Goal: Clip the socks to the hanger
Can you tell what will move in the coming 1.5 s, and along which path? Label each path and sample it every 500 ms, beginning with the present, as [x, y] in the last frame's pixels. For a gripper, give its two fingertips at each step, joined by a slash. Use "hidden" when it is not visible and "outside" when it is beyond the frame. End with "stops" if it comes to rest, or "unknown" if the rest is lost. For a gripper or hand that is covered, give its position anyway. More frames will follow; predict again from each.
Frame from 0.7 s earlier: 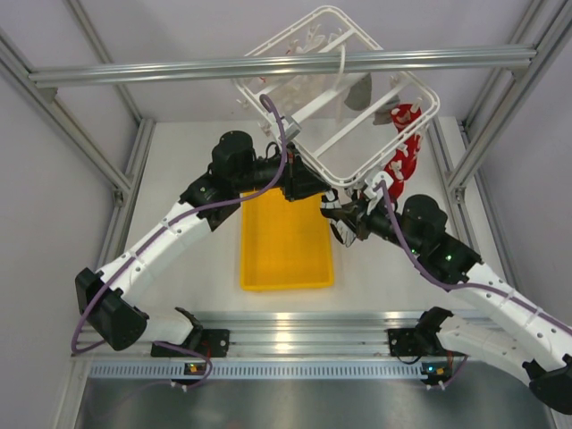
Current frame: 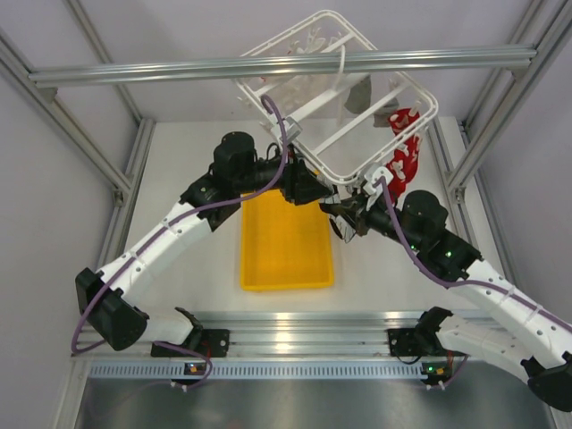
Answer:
black and white patterned sock: [340, 214] [351, 210] [377, 199] [391, 189]
red sock with white pattern: [403, 152] [401, 148] [397, 132] [389, 122]
grey sock: [358, 94] [351, 93] [337, 92] [321, 88]
grey sock: [385, 113] [380, 111] [371, 100] [360, 90]
robot's left gripper: [324, 182]/[332, 190] [280, 175]/[294, 185] [242, 190]/[265, 192] [217, 200]/[247, 203]
robot's right gripper: [333, 204]/[334, 203] [341, 198]/[342, 197] [379, 191]/[380, 190] [395, 204]/[428, 192]

